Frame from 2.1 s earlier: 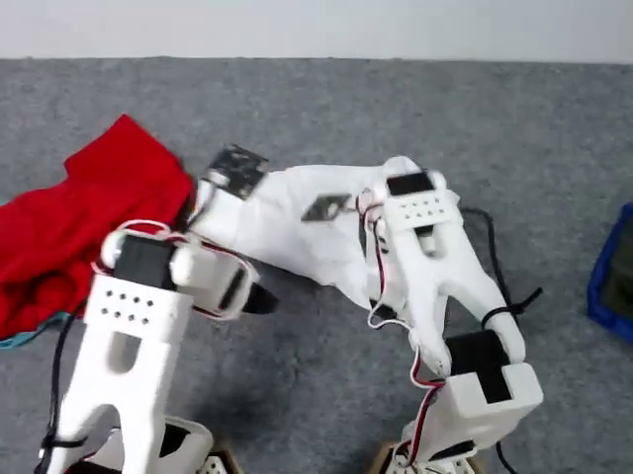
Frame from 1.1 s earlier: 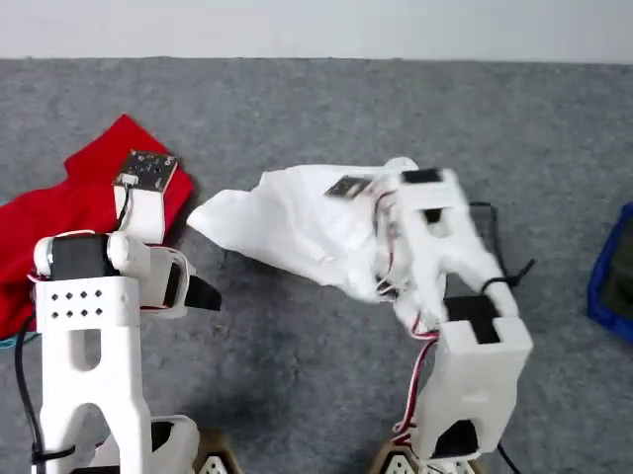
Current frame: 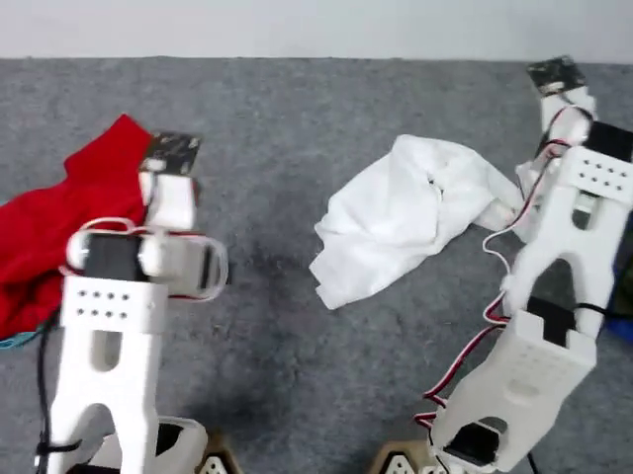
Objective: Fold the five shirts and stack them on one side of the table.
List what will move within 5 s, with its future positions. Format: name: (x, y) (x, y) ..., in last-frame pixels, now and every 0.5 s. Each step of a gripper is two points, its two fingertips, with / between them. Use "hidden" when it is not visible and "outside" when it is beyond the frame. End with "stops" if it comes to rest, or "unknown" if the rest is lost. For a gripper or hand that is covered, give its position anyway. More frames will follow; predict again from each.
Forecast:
white printed T-shirt: (410, 215) (410, 215) (410, 215) (410, 215) (410, 215) (410, 215) (401, 209) (386, 201) (376, 201) (376, 201) (381, 209)
left gripper: (216, 271)/(203, 269) (356, 247)/(324, 235) (390, 249)/(364, 225) (388, 221)/(366, 200) (385, 221)/(361, 198) (396, 231)/(379, 214) (350, 201)/(340, 193) (284, 164)/(270, 159) (257, 163)/(224, 158) (132, 137)/(97, 144) (134, 136)/(98, 143)
right gripper: (522, 205)/(534, 199) (510, 242)/(534, 223) (500, 271)/(530, 247) (500, 271)/(530, 247) (500, 271)/(530, 247) (500, 271)/(530, 247) (500, 271)/(530, 247) (488, 270)/(517, 247) (425, 269)/(451, 247) (354, 267)/(372, 243) (372, 272)/(387, 253)

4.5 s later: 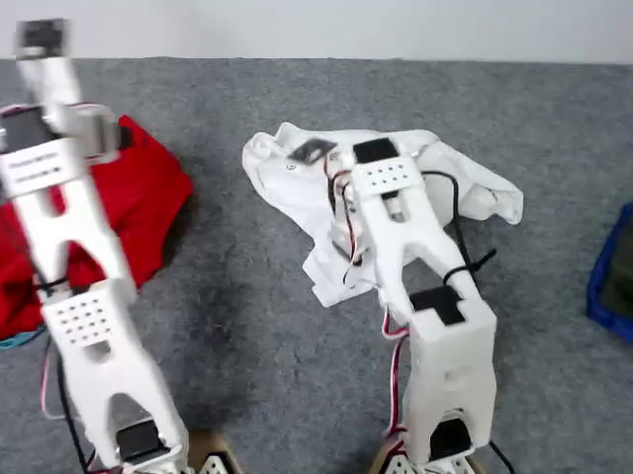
white printed T-shirt: (376, 201) (381, 209) (386, 217) (391, 225) (422, 299) (424, 314) (423, 316) (423, 316) (412, 302) (392, 285) (387, 282)
left gripper: (132, 137)/(97, 144) (134, 136)/(98, 143) (136, 135)/(98, 142) (137, 134)/(99, 141) (209, 160)/(168, 154) (343, 231)/(307, 208) (409, 253)/(384, 230) (414, 230)/(402, 218) (328, 182)/(319, 176) (277, 159)/(265, 154) (273, 195)/(255, 179)
right gripper: (354, 267)/(372, 243) (372, 272)/(387, 253) (390, 277)/(402, 263) (408, 282)/(417, 273) (452, 321)/(463, 312) (506, 304)/(521, 295) (531, 310)/(548, 298) (525, 327)/(545, 310) (521, 330)/(542, 312) (518, 331)/(540, 312) (516, 337)/(538, 315)

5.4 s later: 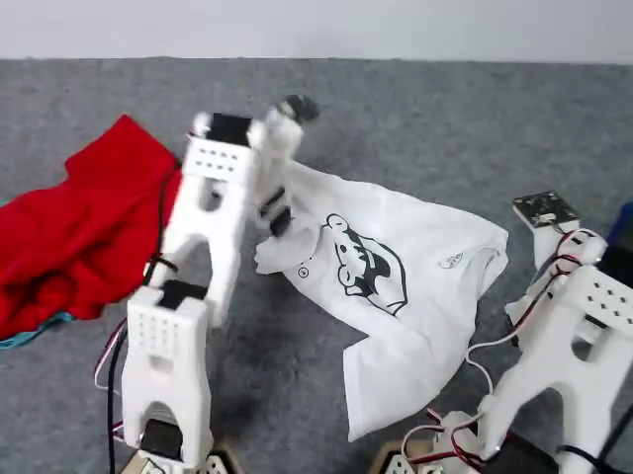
white printed T-shirt: (386, 282) (385, 282) (384, 282) (374, 283) (357, 286) (340, 288) (340, 288) (341, 288) (344, 284) (349, 276) (349, 276)
left gripper: (277, 234)/(253, 207) (276, 248)/(257, 227) (274, 261)/(261, 247) (247, 265)/(228, 252) (203, 263)/(169, 246) (158, 261)/(111, 241) (144, 270)/(92, 261) (137, 285)/(87, 283) (140, 304)/(99, 302) (141, 305)/(99, 302) (145, 309)/(99, 305)
right gripper: (515, 342)/(536, 318) (515, 342)/(536, 318) (515, 342)/(536, 318) (490, 331)/(511, 307) (448, 314)/(468, 289) (405, 296)/(425, 271) (376, 254)/(392, 234) (376, 224)/(389, 210) (431, 206)/(442, 197) (505, 174)/(520, 163) (496, 201)/(513, 187)

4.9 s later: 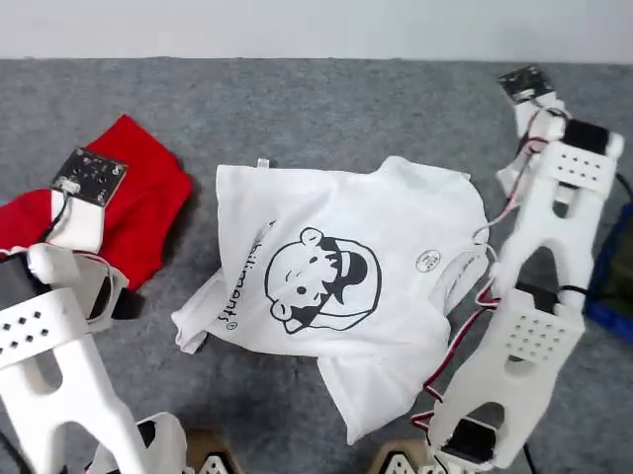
white printed T-shirt: (349, 276) (349, 276) (349, 276) (367, 273) (385, 270) (396, 269) (396, 269) (396, 269) (396, 269) (391, 262) (389, 260)
left gripper: (142, 306)/(99, 303) (153, 320)/(101, 312) (154, 321)/(101, 312) (155, 321)/(101, 312) (157, 321)/(101, 312) (157, 321)/(101, 312) (157, 321)/(101, 312) (157, 321)/(101, 312) (157, 321)/(101, 312) (234, 326)/(184, 304) (270, 365)/(235, 331)
right gripper: (504, 190)/(520, 176) (461, 249)/(483, 231) (433, 316)/(457, 292) (471, 296)/(490, 278) (509, 276)/(524, 263) (516, 285)/(529, 273) (474, 336)/(491, 317) (433, 387)/(453, 361) (431, 401)/(445, 385) (439, 365)/(449, 354) (466, 353)/(477, 341)

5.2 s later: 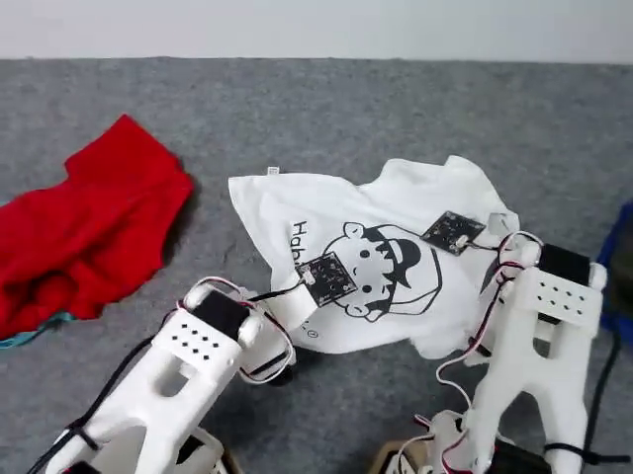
left gripper: (285, 381)/(255, 342) (275, 365)/(259, 346) (265, 361)/(255, 348) (262, 358)/(252, 344) (253, 350)/(244, 336) (228, 330)/(216, 316) (224, 340)/(212, 326) (224, 340)/(212, 326) (224, 340)/(212, 326) (231, 348)/(221, 333) (268, 376)/(259, 359)
right gripper: (477, 348)/(489, 336) (493, 346)/(502, 334) (506, 355)/(516, 344) (487, 350)/(497, 338) (475, 344)/(486, 332) (497, 338)/(508, 326) (512, 338)/(524, 326) (498, 341)/(514, 326) (485, 344)/(504, 326) (478, 344)/(499, 325) (494, 335)/(508, 322)

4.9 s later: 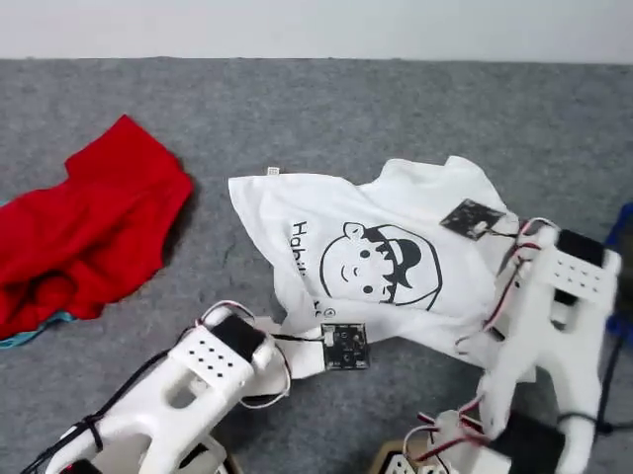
white printed T-shirt: (392, 265) (392, 263) (392, 263) (392, 263) (392, 263) (392, 263) (389, 263) (384, 263) (379, 253) (370, 230) (364, 217)
left gripper: (263, 379)/(256, 363) (287, 361)/(271, 344) (328, 383)/(291, 351) (347, 405)/(322, 361) (341, 396)/(331, 356) (336, 389)/(334, 355) (309, 368)/(306, 341) (264, 335)/(259, 318) (240, 293)/(233, 282) (252, 227)/(243, 218) (265, 180)/(255, 171)
right gripper: (493, 336)/(506, 322) (500, 332)/(512, 320) (500, 332)/(512, 320) (500, 332)/(512, 320) (500, 332)/(512, 320) (497, 341)/(509, 328) (502, 351)/(513, 338) (513, 358)/(524, 345) (509, 312)/(520, 302) (495, 214)/(506, 207) (498, 178)/(509, 171)

